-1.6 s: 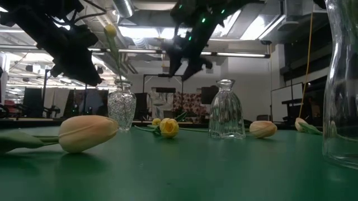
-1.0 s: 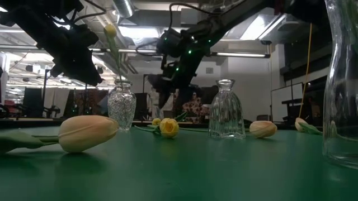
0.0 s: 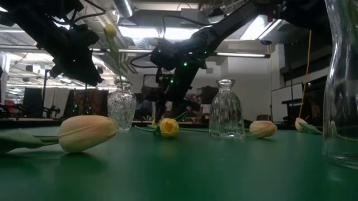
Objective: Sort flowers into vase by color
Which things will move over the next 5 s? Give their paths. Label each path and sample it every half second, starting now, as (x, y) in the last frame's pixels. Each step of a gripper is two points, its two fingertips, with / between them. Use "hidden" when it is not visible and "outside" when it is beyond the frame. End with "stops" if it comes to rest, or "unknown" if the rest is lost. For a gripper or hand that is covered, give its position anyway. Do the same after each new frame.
yellow tulip with green stem: (169, 122) (169, 122) (169, 122) (168, 122) (168, 122) (168, 121) (164, 116) (164, 101) (180, 40) hidden hidden
robot's left gripper: (98, 85)/(102, 82) (98, 85)/(102, 82) (97, 86)/(101, 82) (97, 86)/(101, 82) (97, 86)/(101, 82) (97, 86)/(101, 82) (97, 86)/(101, 82) (96, 78)/(99, 73) (100, 48)/(101, 39) outside outside
robot's right gripper: (156, 120)/(165, 121) (156, 119)/(162, 120) (171, 127)/(176, 127) (162, 126)/(177, 126) (163, 124)/(175, 123) (163, 132)/(171, 132) (169, 131)/(169, 131) (174, 106)/(174, 106) (180, 51)/(180, 51) outside outside

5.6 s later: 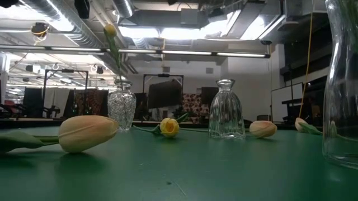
yellow tulip with green stem: hidden hidden hidden hidden hidden (112, 14) (108, 22) (106, 26) (104, 31) (109, 32) (114, 39)
robot's left gripper: outside outside outside outside outside (114, 17)/(114, 17) (111, 26)/(111, 26) (111, 22)/(111, 22) (112, 30)/(112, 30) (116, 32)/(116, 32) (120, 38)/(120, 38)

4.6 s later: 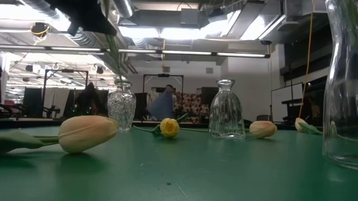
yellow tulip with green stem: (110, 32) (115, 40) (115, 46) (114, 51) (114, 57) (113, 63) stops
robot's left gripper: (116, 33)/(116, 33) (121, 42)/(121, 42) (120, 54)/(120, 54) (122, 54)/(123, 53) (118, 59)/(123, 54) (107, 60)/(111, 55) (96, 63)/(98, 56) (91, 56)/(93, 48) (90, 54)/(91, 46) stops
robot's right gripper: outside outside outside outside outside outside outside (184, 21)/(191, 28) (162, 74)/(171, 77) (151, 101)/(161, 103) (146, 121)/(156, 121)

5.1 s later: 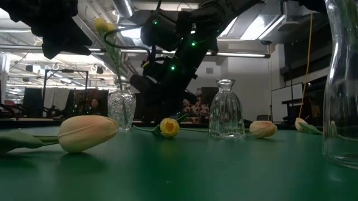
yellow tulip with green stem: (162, 128) (163, 128) (174, 124) (176, 102) (189, 55) (211, 14) hidden hidden (182, 21) (180, 24) (176, 29)
robot's left gripper: (91, 54)/(92, 45) (91, 53)/(92, 45) (91, 54)/(92, 45) (91, 54)/(92, 45) (91, 54)/(92, 45) (95, 46)/(96, 37) (103, 13)/outside outside outside outside outside
robot's right gripper: (147, 122)/(157, 122) (152, 134)/(159, 133) (157, 129)/(157, 129) (163, 109)/(163, 109) (174, 58)/(174, 58) (187, 17)/(187, 17) outside outside (192, 11)/(191, 11) (187, 16)/(187, 16) (179, 28)/(179, 28)

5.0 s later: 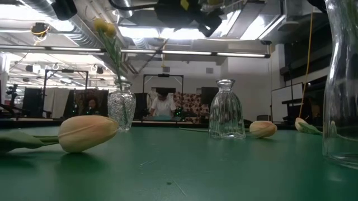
yellow tulip with green stem: (176, 29) (174, 34) (166, 35) (159, 37) (155, 45) (151, 49) (148, 52) (143, 55) (138, 58) (138, 62) (139, 65)
robot's right gripper: (179, 28)/(179, 28) (176, 30)/(176, 30) (173, 34)/(173, 34) (160, 37)/(160, 36) (158, 41)/(157, 40) (151, 48)/(150, 47) (152, 52)/(144, 46) (143, 49)/(136, 40) (140, 54)/(133, 44) (134, 44)/(128, 34) (135, 18)/(133, 9)

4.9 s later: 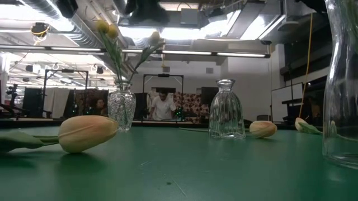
peach tulip with green stem: (314, 130) (314, 130) (314, 130) (314, 130) (314, 130) (314, 130) (314, 130) (314, 129) (314, 129) (300, 121) (267, 98)
robot's right gripper: (132, 23)/(129, 13) outside outside outside (281, 32)/(292, 34) (293, 82)/(306, 81) (301, 116)/(316, 116) (304, 128)/(319, 129) (312, 133)/(320, 133) (300, 130)/(301, 130) (253, 94)/(253, 94)

